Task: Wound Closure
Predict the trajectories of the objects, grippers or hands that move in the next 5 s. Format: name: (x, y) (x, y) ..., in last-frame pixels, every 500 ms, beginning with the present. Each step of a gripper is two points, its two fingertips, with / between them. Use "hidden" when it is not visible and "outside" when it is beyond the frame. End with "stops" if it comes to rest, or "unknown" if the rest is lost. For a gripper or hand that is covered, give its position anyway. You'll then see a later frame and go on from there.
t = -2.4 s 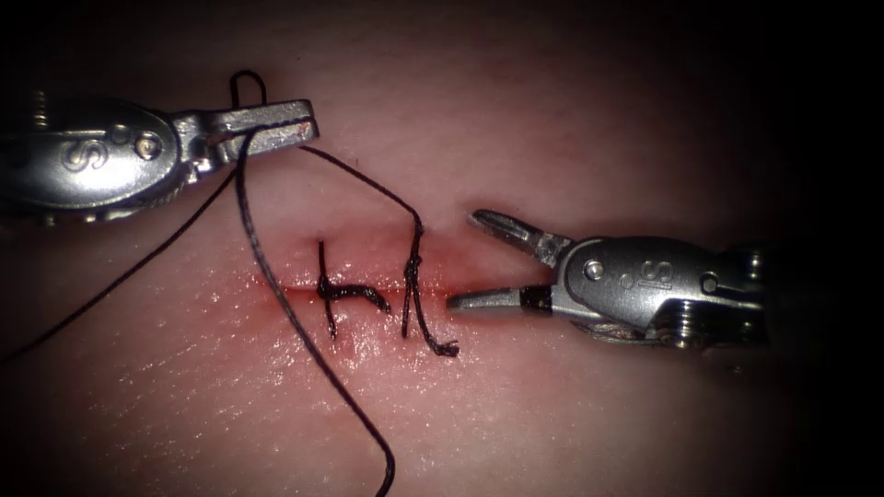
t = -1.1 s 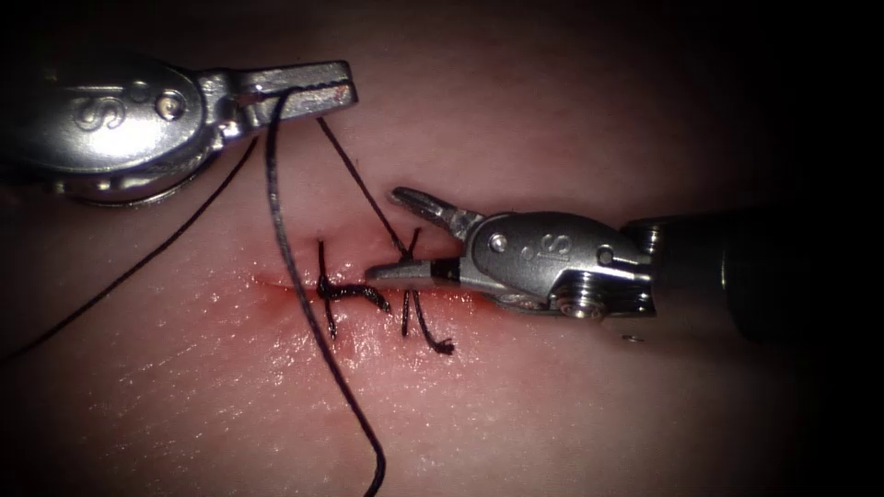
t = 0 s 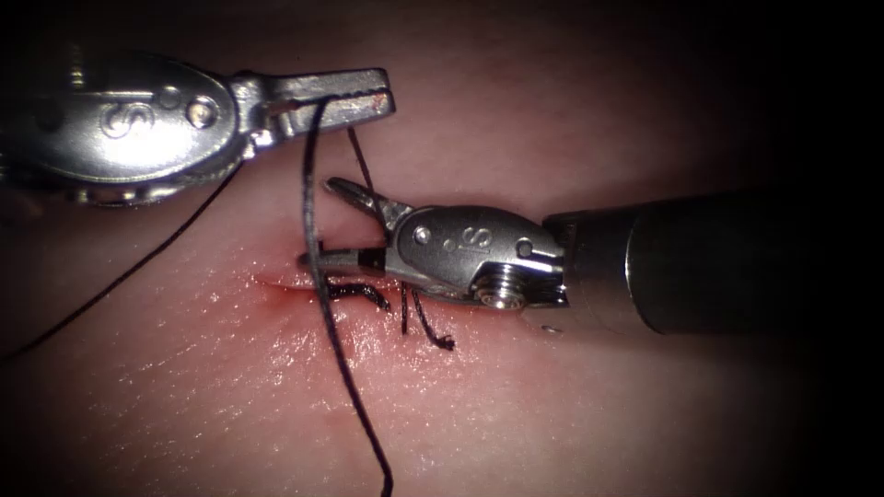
long black suture thread: (309, 228) (322, 234) (299, 234) (267, 233) (233, 235) (191, 248) (166, 259) (153, 284) (118, 323) (127, 339) (160, 306)
left gripper: (385, 79)/(391, 104) (399, 81)/(404, 106) (377, 81)/(381, 105) (347, 80)/(351, 104) (312, 84)/(317, 108) (265, 105)/(270, 127) (236, 132)/(241, 154) (214, 195)/(217, 216) (163, 292)/(165, 327) (148, 323)/(149, 424) outside
right gripper: (327, 182)/(298, 261) (305, 202)/(296, 224) (348, 207)/(333, 240) (407, 210)/(381, 269) (459, 216)/(424, 297) (484, 237)/(451, 321) (501, 264)/(471, 351) (512, 300)/(481, 390) (519, 324)/(489, 414) (520, 325)/(491, 415) (532, 323)/(502, 413)

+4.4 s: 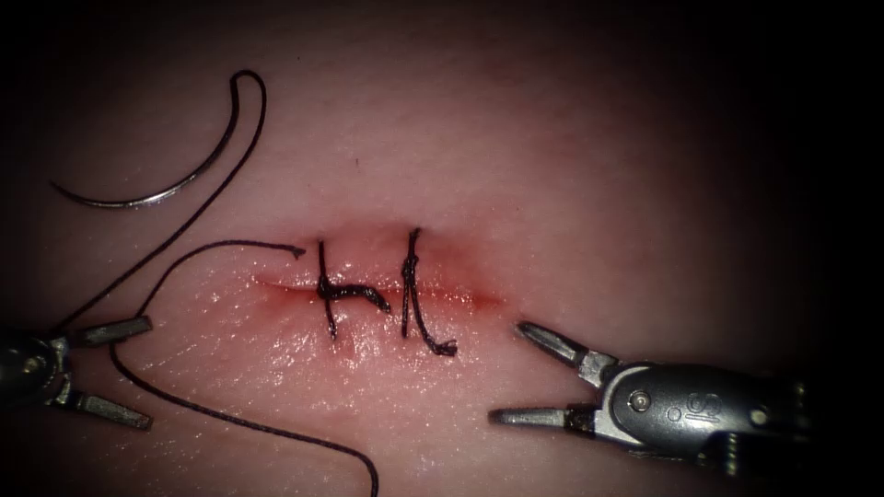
long black suture thread: (120, 345) (153, 312) (173, 293) (175, 294) (181, 295) stops
left gripper: (148, 323)/(149, 424) outside outside outside (191, 223)/(196, 284) (338, 223)/(348, 330) (431, 234)/(441, 364) (443, 262)/(444, 380) (456, 290)/(448, 396) (452, 301)/(442, 395) (460, 310)/(452, 392)
right gripper: (518, 326)/(489, 416) (530, 323)/(500, 414) (536, 321)/(506, 413) (537, 313)/(507, 407) (546, 297)/(517, 392) (560, 282)/(530, 376) (569, 273)/(538, 367) (568, 273)/(538, 366) stops

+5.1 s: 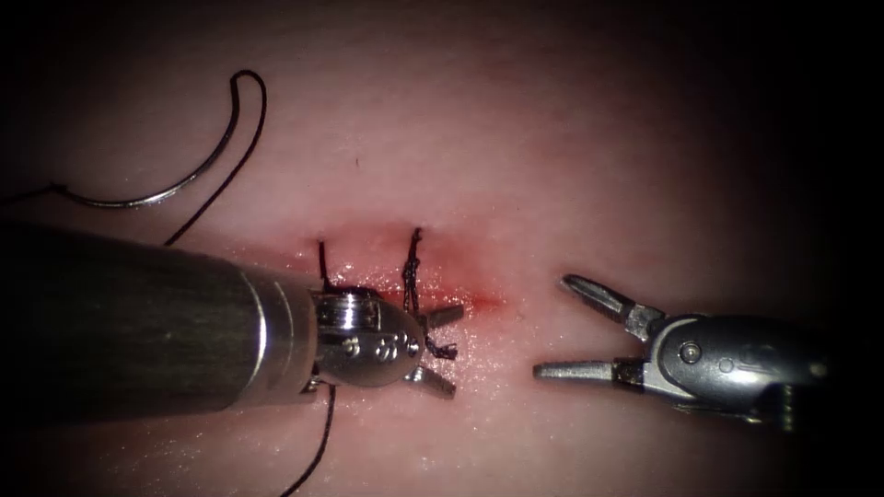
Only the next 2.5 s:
long black suture thread: (184, 293) (178, 291) (172, 290) (170, 287) stops
left gripper: (463, 312)/(454, 392) (441, 316)/(436, 368) (419, 321)/(417, 343) (425, 304)/(424, 321) (432, 289)/(431, 306) (430, 286)/(430, 302)
right gripper: (564, 279)/(533, 370) (557, 283)/(529, 374) (551, 286)/(526, 379) (541, 270)/(520, 362) (535, 256)/(517, 346) (535, 255)/(518, 344)

